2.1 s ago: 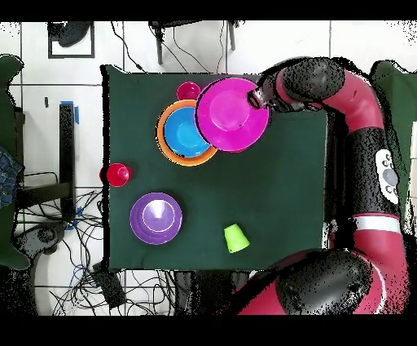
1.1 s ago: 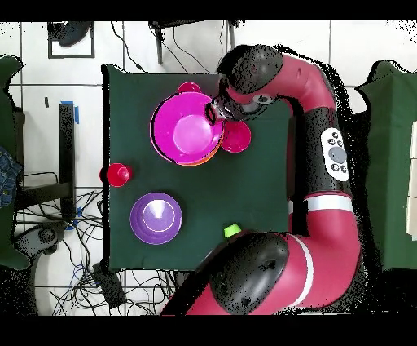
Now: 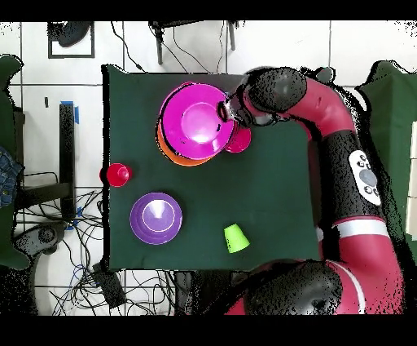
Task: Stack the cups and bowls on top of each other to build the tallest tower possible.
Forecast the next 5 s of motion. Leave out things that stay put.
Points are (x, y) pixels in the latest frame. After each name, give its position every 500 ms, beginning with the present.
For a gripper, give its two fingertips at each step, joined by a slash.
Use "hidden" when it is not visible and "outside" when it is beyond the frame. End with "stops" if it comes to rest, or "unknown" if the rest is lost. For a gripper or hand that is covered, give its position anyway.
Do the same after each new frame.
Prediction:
large pink bowl: (197, 121) (191, 129) (187, 132) (185, 133) (186, 133) (186, 133) (189, 131) stops
gripper: (225, 114)/(225, 114) (218, 126)/(218, 126) (213, 129)/(213, 129) (212, 129)/(212, 129) (212, 128)/(212, 128) (212, 128)/(212, 128) (210, 129)/(215, 127) (207, 129)/(218, 126) (208, 128)/(219, 124) (213, 129)/(224, 126) (215, 132)/(226, 130)

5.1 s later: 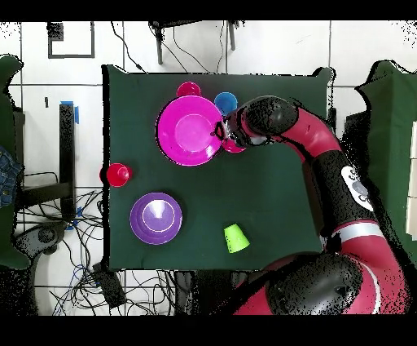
gripper: (215, 133)/(225, 130) (214, 133)/(225, 130) (216, 131)/(227, 128) (220, 128)/(231, 125) (228, 129)/(239, 126) (256, 150)/(267, 147) (283, 169)/(295, 165) (279, 155)/(291, 151) (263, 137)/(274, 133) (256, 128)/(267, 124) (265, 125)/(276, 121)

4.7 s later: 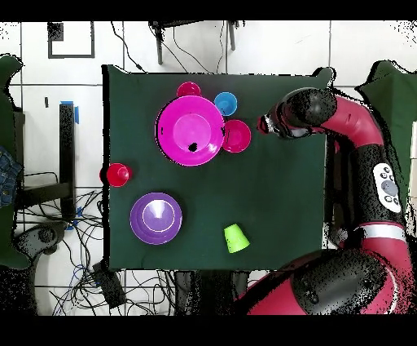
gripper: (261, 127)/(272, 123) (264, 123)/(275, 120) (261, 120)/(272, 117) (258, 119)/(269, 116) (251, 119)/(262, 117) (243, 125)/(254, 122) (239, 129)/(250, 126) (237, 134)/(248, 131) (238, 140)/(248, 136) (241, 144)/(252, 141) (245, 147)/(256, 143)

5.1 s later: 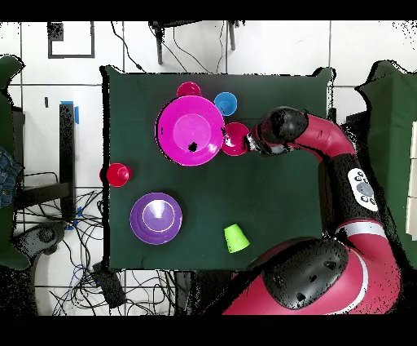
gripper: (246, 147)/(256, 143) (247, 142)/(258, 138) (247, 139)/(258, 136) (247, 139)/(258, 136) (254, 133)/(265, 129) (270, 113)/(282, 110) (269, 83)/(282, 80) (252, 85)/(265, 82) (239, 98)/(250, 95) (239, 90)/(251, 87) (242, 77)/(255, 74)

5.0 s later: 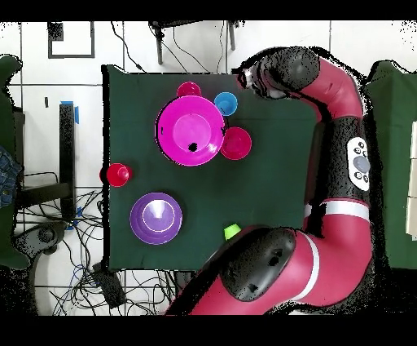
small blue cup: (225, 104) (225, 104) (225, 104) (225, 104) (225, 104) (225, 104) (225, 104) (225, 105) (226, 109) stops
gripper: (242, 77)/(255, 74) (239, 76)/(252, 74) (234, 82)/(246, 80) (231, 83)/(243, 82) (224, 94)/(236, 92) (226, 102)/(237, 100) (228, 109)/(239, 107) (228, 110)/(240, 108) (227, 114)/(238, 112) (231, 112)/(231, 112) (233, 114)/(233, 114)

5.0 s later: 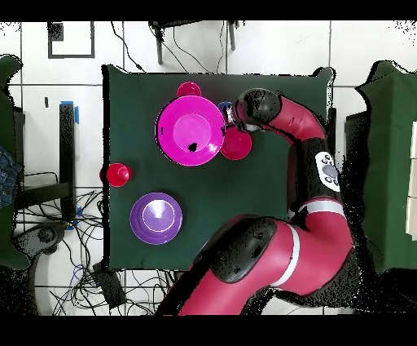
small blue cup: (227, 112) (248, 120) (273, 125) (296, 123) (279, 121) (246, 117) (229, 112) (218, 108) (204, 107) (195, 116) (197, 128)
gripper: (233, 114)/(233, 114) (250, 122)/(250, 122) (283, 126)/(283, 126) (308, 123)/(308, 123) (288, 119)/(288, 119) (250, 116)/(250, 116) (234, 109)/(234, 109) (224, 105)/(224, 105) (207, 103)/(207, 103) (199, 113)/(199, 113) (202, 128)/(202, 128)

